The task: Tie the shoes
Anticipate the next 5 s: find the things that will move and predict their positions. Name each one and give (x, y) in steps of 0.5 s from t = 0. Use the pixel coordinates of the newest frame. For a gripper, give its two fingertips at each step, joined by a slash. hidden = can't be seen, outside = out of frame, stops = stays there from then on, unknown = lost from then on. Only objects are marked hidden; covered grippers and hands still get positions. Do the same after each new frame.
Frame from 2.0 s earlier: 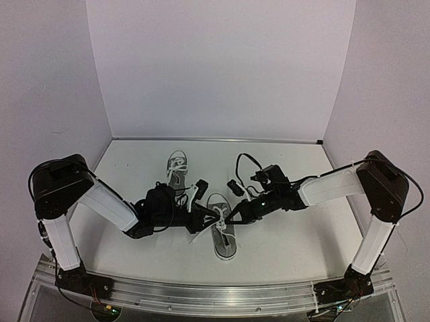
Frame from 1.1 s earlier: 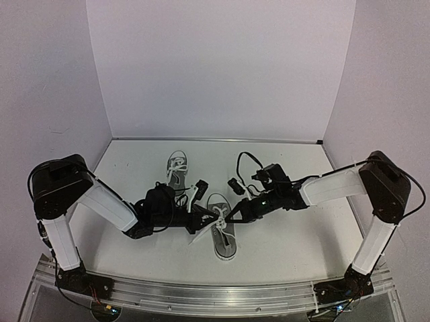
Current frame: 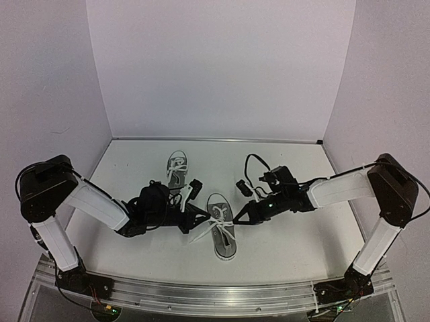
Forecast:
left gripper: (211, 215)/(211, 217) (209, 217)/(209, 218) (207, 216)/(207, 218) (207, 214)/(206, 216) (201, 217)/(200, 220) (205, 232)/(205, 234) (214, 223)/(213, 227) (214, 222)/(213, 225) (214, 222)/(213, 224) (207, 220)/(207, 222) (204, 221)/(203, 223)
right gripper: (232, 221)/(233, 223) (237, 222)/(237, 223) (241, 223)/(242, 225) (240, 222)/(241, 224) (236, 215)/(237, 218) (236, 211)/(237, 214) (234, 218)/(236, 221) (231, 221)/(232, 224) (228, 222)/(229, 225) stops

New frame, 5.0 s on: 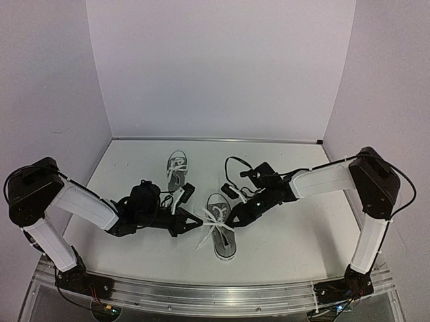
left gripper: (204, 221)/(203, 223) (202, 223)/(201, 225) (198, 225)/(197, 227) (194, 227)/(193, 229) (191, 231)/(190, 235) (194, 235)/(193, 238) (202, 244)/(200, 247) (193, 243)/(193, 245) (186, 244)/(185, 246) (179, 244)/(178, 246) (174, 244)/(173, 246)

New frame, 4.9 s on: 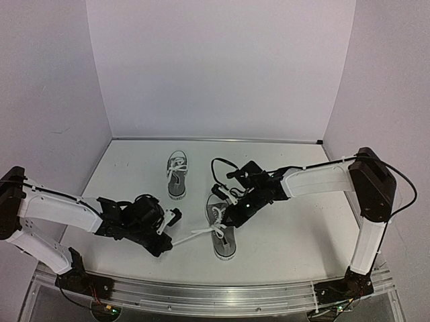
white shoelace: (210, 228) (210, 228) (212, 227) (212, 227) (212, 227) (212, 227) (212, 225) (212, 225) (212, 225) (213, 219) (214, 220)
left gripper: (173, 245)/(172, 247) (182, 235)/(179, 240) (209, 227)/(206, 231) (220, 227)/(217, 231) (222, 228)/(220, 231) (217, 227)/(217, 229) (209, 219)/(208, 221) (208, 219)/(207, 221) (208, 220)/(208, 222) (210, 215)/(210, 217) (210, 214)/(208, 218)
right gripper: (220, 222)/(222, 224) (220, 222)/(222, 224) (221, 219)/(222, 221) (221, 219)/(222, 221) (221, 219)/(222, 221) (222, 219)/(223, 221) (226, 222)/(228, 224) (229, 222)/(230, 223) (230, 222)/(231, 223) (232, 215)/(233, 217) (234, 217)/(236, 219)

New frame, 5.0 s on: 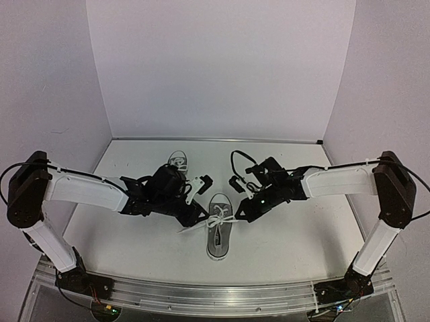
left gripper: (210, 214)/(208, 218) (214, 220)/(213, 223) (216, 221)/(215, 225) (215, 223)/(214, 225) (213, 223)/(212, 225) (212, 223)/(212, 225) (212, 223)/(212, 225) (212, 222)/(211, 224) (210, 219)/(210, 221) stops
right gripper: (234, 217)/(236, 219) (234, 217)/(236, 219) (234, 219)/(235, 221) (231, 220)/(233, 223) (227, 219)/(229, 223) (222, 221)/(224, 225) (220, 219)/(221, 222) (221, 222)/(223, 225) (223, 222)/(224, 224) (223, 221)/(224, 224) (218, 215)/(219, 218)

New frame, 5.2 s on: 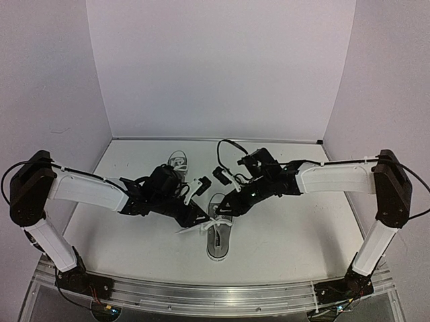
white shoelace: (212, 223) (212, 223) (212, 223) (212, 223) (212, 223) (212, 223) (212, 222) (213, 222) (216, 219) (218, 219) (219, 218)
left gripper: (211, 217)/(210, 220) (208, 225)/(207, 228) (206, 233)/(204, 237) (208, 226)/(207, 229) (210, 219)/(209, 222) (212, 212)/(212, 214) (212, 211)/(211, 214) (211, 213)/(210, 216) (213, 218)/(212, 220) (215, 218)/(214, 220) (216, 219)/(216, 221)
right gripper: (215, 211)/(217, 215) (214, 213)/(216, 216) (214, 214)/(216, 217) (213, 215)/(215, 218) (212, 215)/(214, 219) (212, 216)/(214, 219) (214, 214)/(216, 217) (215, 213)/(217, 215) (218, 210)/(219, 212) (219, 208)/(220, 210) (220, 202)/(222, 204)

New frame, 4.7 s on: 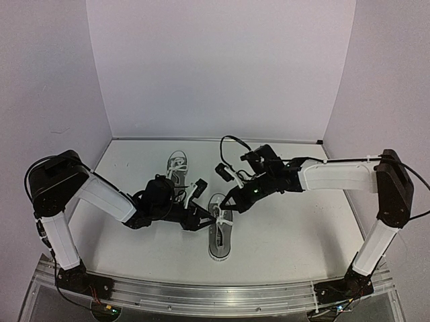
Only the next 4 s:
gray canvas sneaker: (220, 227) (220, 227) (220, 227) (220, 227) (220, 225) (221, 188) (200, 175) stops
white shoelace: (219, 219) (219, 217) (216, 217) (218, 217) (222, 214) (219, 176) (199, 164) stops
left gripper: (216, 219)/(216, 221) (216, 218)/(215, 220) (209, 212)/(208, 216) (221, 222)/(219, 227) (224, 218)/(222, 222) (221, 179)/(219, 183) (202, 167)/(200, 171) (205, 149)/(208, 155) (170, 180)/(174, 186)
right gripper: (219, 207)/(220, 209) (221, 198)/(223, 200) (224, 202)/(226, 205) (233, 195)/(235, 199) (235, 195)/(236, 199) (235, 192)/(237, 196) (237, 191)/(238, 195) (236, 185)/(237, 189) (230, 191)/(231, 195)

